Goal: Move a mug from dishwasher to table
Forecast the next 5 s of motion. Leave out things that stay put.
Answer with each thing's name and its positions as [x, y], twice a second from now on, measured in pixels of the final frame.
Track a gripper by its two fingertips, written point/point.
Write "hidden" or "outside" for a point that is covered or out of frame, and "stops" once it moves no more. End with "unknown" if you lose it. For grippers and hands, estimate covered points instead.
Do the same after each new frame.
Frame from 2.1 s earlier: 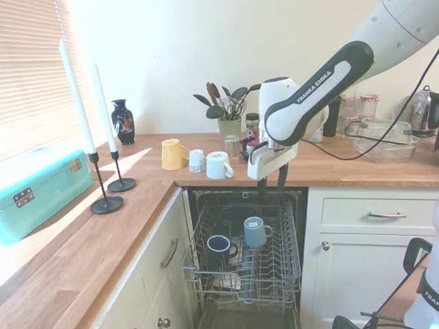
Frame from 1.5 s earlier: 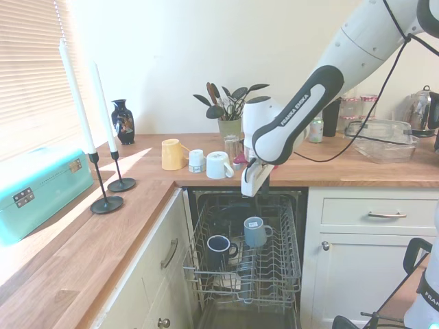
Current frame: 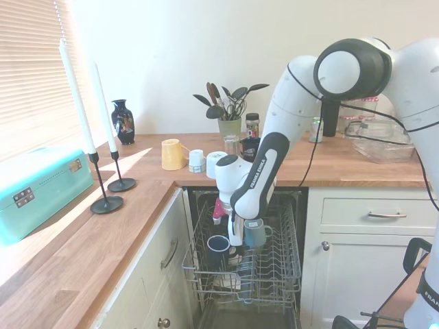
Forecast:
gripper: [242, 237]/[241, 254] [238, 240]/[239, 258] [236, 246]/[237, 264] [234, 244]/[234, 261] [236, 240]/[237, 257] [232, 243]/[233, 260] [231, 249]/[232, 266] [227, 250]/[226, 267] [233, 256]/[231, 272] [230, 253]/[228, 266] [229, 258]/[228, 265]

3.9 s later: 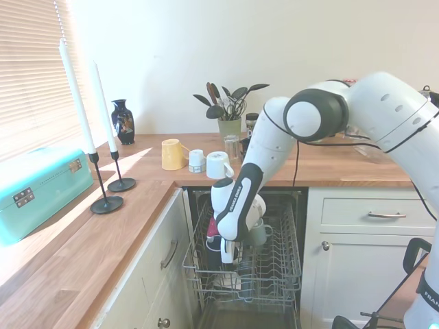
dark blue mug: [219, 254] [218, 254] [217, 254] [216, 254] [215, 254] [213, 248] [215, 243] [215, 240] [211, 230] [202, 215] [183, 204]
gripper: [232, 257]/[231, 273] [230, 252]/[228, 268] [229, 256]/[228, 266] [229, 261]/[229, 263] [229, 260]/[228, 262] [230, 253]/[229, 255] [231, 248]/[230, 250] [231, 242]/[231, 244] [227, 235]/[227, 237] [222, 216]/[221, 218] [206, 204]/[205, 206]

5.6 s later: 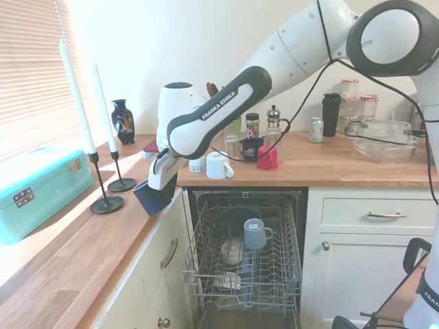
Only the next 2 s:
dark blue mug: [152, 197] [136, 200] [136, 203] stops
gripper: [173, 196]/[171, 197] [154, 199]/[152, 200] [152, 210]/[150, 212] stops

